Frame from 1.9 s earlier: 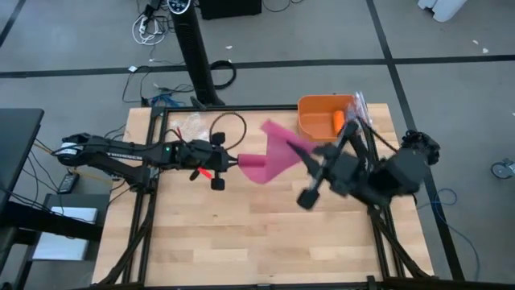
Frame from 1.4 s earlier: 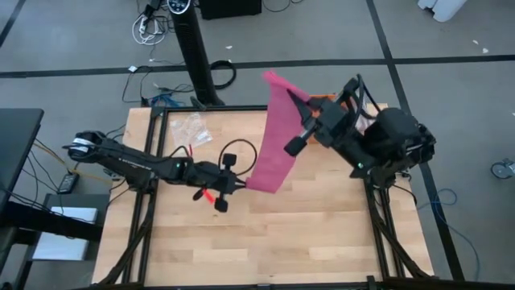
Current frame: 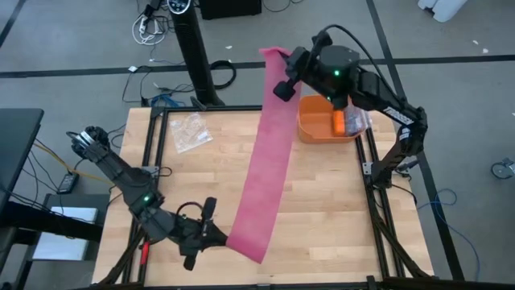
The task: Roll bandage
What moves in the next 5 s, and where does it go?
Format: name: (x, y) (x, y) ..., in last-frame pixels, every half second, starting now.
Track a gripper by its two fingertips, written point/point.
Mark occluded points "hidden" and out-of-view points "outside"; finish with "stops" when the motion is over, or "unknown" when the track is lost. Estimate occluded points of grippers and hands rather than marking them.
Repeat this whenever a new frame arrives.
pink bandage roll: (266, 158) (259, 179) (251, 200) (246, 222) (250, 247) (255, 221) (260, 195) (261, 190) stops
robot's left gripper: (231, 243)/(231, 243) (223, 242)/(223, 243) (219, 236)/(219, 237) (221, 238)/(221, 239) (223, 231)/(223, 232) (238, 196)/(238, 197) (245, 171)/(245, 172) (247, 171)/(248, 172) (248, 171)/(248, 172) (247, 166)/(247, 167) (250, 166)/(250, 167)
robot's right gripper: (280, 52)/(280, 52) (271, 100)/(271, 100) (267, 118)/(269, 115) (261, 132)/(266, 121) (285, 173)/(287, 161) (278, 226)/(279, 214) (283, 231)/(284, 219) (273, 233)/(273, 222) (268, 228)/(268, 222) (265, 234)/(265, 234) (273, 224)/(273, 224)

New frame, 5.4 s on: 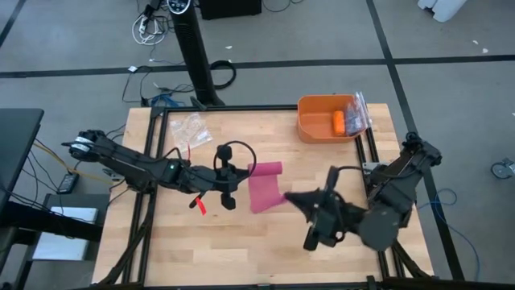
pink bandage roll: (265, 186) (274, 173) (273, 151) (277, 149) (278, 157) (267, 177) (259, 204) (253, 232) (246, 260) stops
robot's left gripper: (252, 171)/(252, 172) (252, 180)/(252, 181) (254, 175)/(254, 176) (257, 188)/(257, 188) (259, 211)/(259, 212) (253, 236)/(253, 237) (243, 255)/(243, 256) (234, 268)/(234, 269) (233, 271)/(232, 272) (230, 275)/(230, 276) (233, 257)/(232, 258)
robot's right gripper: (285, 194)/(285, 194) (297, 146)/(297, 146) (289, 117)/(289, 117) (288, 94)/(288, 94) (286, 78)/(286, 78) (267, 100)/(267, 100) (259, 138)/(259, 138) (256, 164)/(256, 163) (248, 167)/(250, 158) (250, 172)/(253, 159) (261, 207)/(262, 194)

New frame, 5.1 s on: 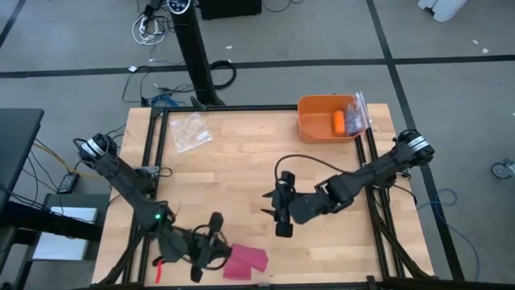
pink bandage roll: (245, 262) (249, 235) (253, 208) (257, 180) (257, 175) (256, 175) (254, 174) (254, 170) (257, 173) (259, 170) (258, 166)
robot's left gripper: (235, 253)/(235, 254) (251, 229)/(251, 230) (254, 191)/(253, 192) (254, 164)/(254, 165) (251, 159)/(251, 160) (251, 158)/(251, 159) (248, 148)/(248, 149) (247, 148)/(247, 148) (246, 139)/(246, 140) (244, 133)/(244, 134) (237, 128)/(236, 128)
robot's right gripper: (262, 210)/(263, 197) (273, 217)/(274, 206) (280, 229)/(280, 218) (272, 213)/(273, 203) (258, 208)/(259, 199) (256, 206)/(257, 201) (257, 218)/(257, 218) (261, 206)/(261, 206) (268, 222)/(268, 222) (274, 224)/(274, 224) (276, 226)/(276, 226)

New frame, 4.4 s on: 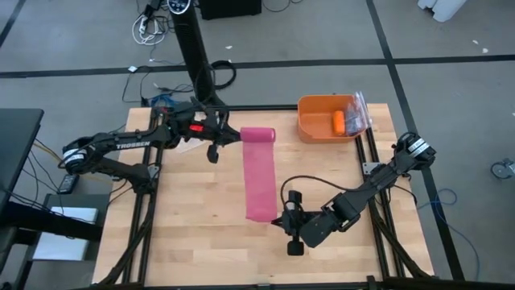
pink bandage roll: (259, 172) (259, 166) (253, 164) (248, 164) (244, 164) (242, 163) (246, 155) (246, 156) (236, 169) (230, 178) (229, 183)
robot's left gripper: (245, 136)/(245, 137) (237, 127)/(237, 128) (223, 125)/(222, 126) (230, 119)/(230, 119) (232, 138)/(232, 138) (233, 164)/(233, 164) (234, 166)/(234, 167) (231, 184)/(231, 185) (215, 183)/(215, 184) stops
robot's right gripper: (272, 223)/(272, 223) (276, 226)/(276, 226) (278, 228)/(278, 228) (275, 238)/(275, 238) (258, 217)/(258, 217) (251, 165)/(251, 165) (258, 128)/(258, 128) (265, 120)/(265, 120) (266, 148)/(266, 148) (259, 171)/(260, 166) (262, 184)/(264, 171)

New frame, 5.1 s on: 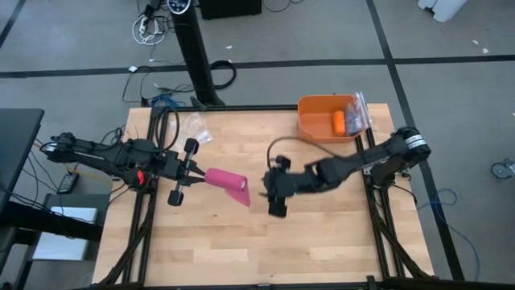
pink bandage roll: (229, 184) (230, 179) (231, 173) (236, 169) (237, 170) (237, 171) (238, 176) (238, 184) stops
robot's left gripper: (214, 179)/(213, 180) (214, 178)/(214, 179) (216, 170)/(215, 171) (217, 152)/(217, 153) (223, 157)/(224, 158) (229, 176)/(229, 177) (229, 184)/(229, 185) (227, 190)/(227, 191) (223, 191)/(223, 192) (223, 191)/(223, 192) (223, 187)/(223, 188)
robot's right gripper: (259, 194)/(261, 181) (248, 190)/(252, 177) (244, 189)/(245, 185) (245, 207)/(246, 207) (237, 196)/(237, 196) (236, 168)/(236, 168) (241, 165)/(242, 162) (247, 167)/(250, 156) (254, 193)/(257, 182) (248, 192)/(250, 180) (245, 181)/(245, 175)

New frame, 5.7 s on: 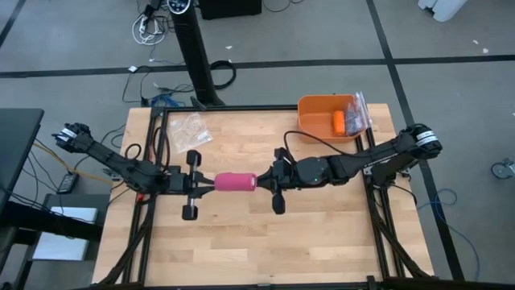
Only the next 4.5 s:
pink bandage roll: (236, 182) (238, 179) (241, 176) (245, 175) (245, 180) (248, 195) (253, 210) (259, 212) stops
robot's left gripper: (222, 185)/(222, 186) (228, 178)/(228, 179) (231, 177)/(231, 178) (235, 179)/(235, 180) (235, 182)/(235, 182) (233, 191)/(233, 191) (242, 211)/(242, 211) (248, 211)/(248, 212) (248, 208)/(247, 214) (245, 204)/(244, 212)
robot's right gripper: (250, 183)/(250, 183) (251, 186)/(251, 186) (251, 188)/(251, 188) (252, 188)/(252, 183) (259, 201)/(261, 190) (275, 197)/(276, 186) (274, 199)/(275, 188) (274, 199)/(276, 187) (274, 201)/(276, 189) (270, 213)/(271, 202)

